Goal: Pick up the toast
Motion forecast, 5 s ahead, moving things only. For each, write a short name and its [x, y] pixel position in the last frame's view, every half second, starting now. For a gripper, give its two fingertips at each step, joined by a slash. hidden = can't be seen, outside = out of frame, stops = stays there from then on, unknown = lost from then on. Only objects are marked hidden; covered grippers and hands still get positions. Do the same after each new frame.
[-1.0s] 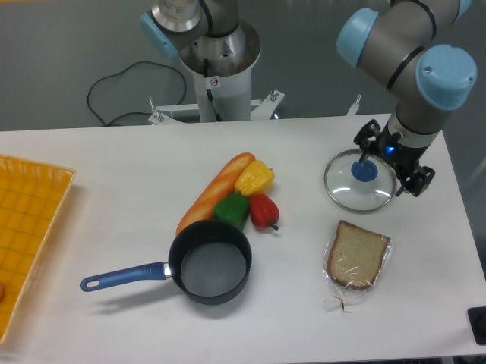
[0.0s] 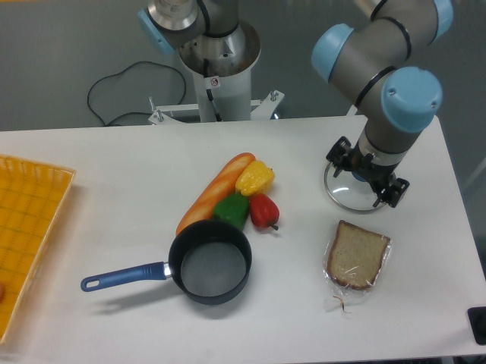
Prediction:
gripper: [374, 202]/[338, 175] [363, 216]/[326, 191] [350, 247]/[311, 225] [346, 265]/[305, 251] [354, 294]/[313, 279] [366, 306]/[327, 285] [363, 308]/[326, 286] [358, 308]/[322, 285] [355, 309]/[321, 286] [350, 311]/[317, 287] [345, 310]/[317, 289]

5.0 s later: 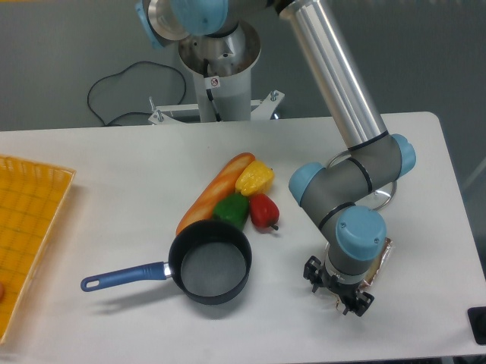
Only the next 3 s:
toast slice in clear plastic bag: [358, 258] [358, 258] [357, 256] [354, 250] [349, 227] hidden hidden
gripper: [345, 310]/[317, 289] [337, 305]/[324, 296] [331, 301]/[329, 300] [334, 294]/[332, 292] [340, 254]/[338, 253] [340, 244]/[338, 243] [339, 245]/[338, 244]

